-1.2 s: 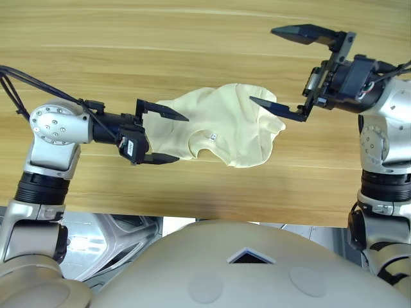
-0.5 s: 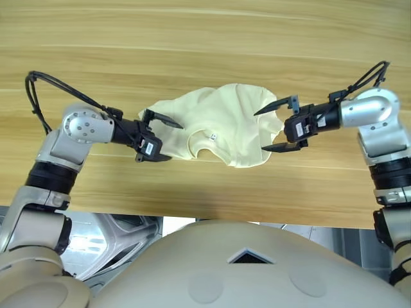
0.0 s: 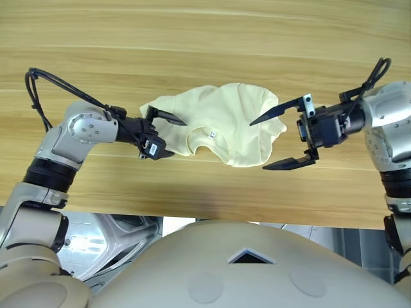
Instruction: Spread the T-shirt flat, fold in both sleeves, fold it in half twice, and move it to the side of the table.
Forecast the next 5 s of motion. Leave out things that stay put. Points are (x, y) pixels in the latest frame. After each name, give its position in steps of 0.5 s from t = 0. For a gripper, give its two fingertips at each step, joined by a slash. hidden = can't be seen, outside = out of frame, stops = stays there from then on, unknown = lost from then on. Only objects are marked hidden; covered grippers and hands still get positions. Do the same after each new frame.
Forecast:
pale yellow T-shirt: (216, 123) (216, 123) (217, 121) (217, 111) stops
left gripper: (187, 124)/(175, 153) (189, 126)/(176, 155) (193, 120)/(179, 149) (194, 105)/(181, 135) (198, 92)/(186, 126) (203, 98)/(190, 131) (206, 97)/(193, 132) (200, 72)/(193, 121) (174, 38)/(178, 101) (176, 64)/(187, 118) (170, 77)/(189, 125)
right gripper: (250, 124)/(262, 168) (236, 115)/(247, 151) (233, 123)/(244, 152) (231, 103)/(242, 133) (226, 92)/(237, 128) (208, 130)/(225, 163) (216, 140)/(235, 169) (219, 88)/(234, 132) (228, 28)/(232, 90) (228, 61)/(227, 113) (217, 80)/(213, 127)

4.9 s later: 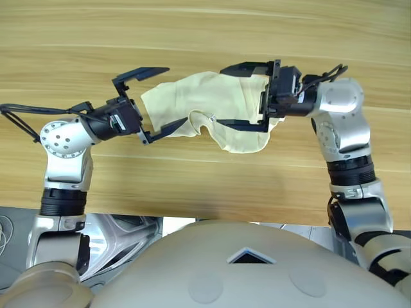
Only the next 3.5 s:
left gripper: (170, 69)/(188, 118) (174, 111)/(191, 151) (168, 92)/(182, 131) (167, 89)/(178, 125) (170, 96)/(176, 129) (173, 104)/(175, 134) (175, 116)/(174, 136) (175, 133)/(175, 137)
right gripper: (220, 72)/(216, 121) (205, 113)/(204, 154) (211, 97)/(209, 138) (216, 99)/(214, 134) (220, 111)/(220, 139) (223, 124)/(226, 144) (227, 132)/(229, 144) (230, 137)/(231, 141)

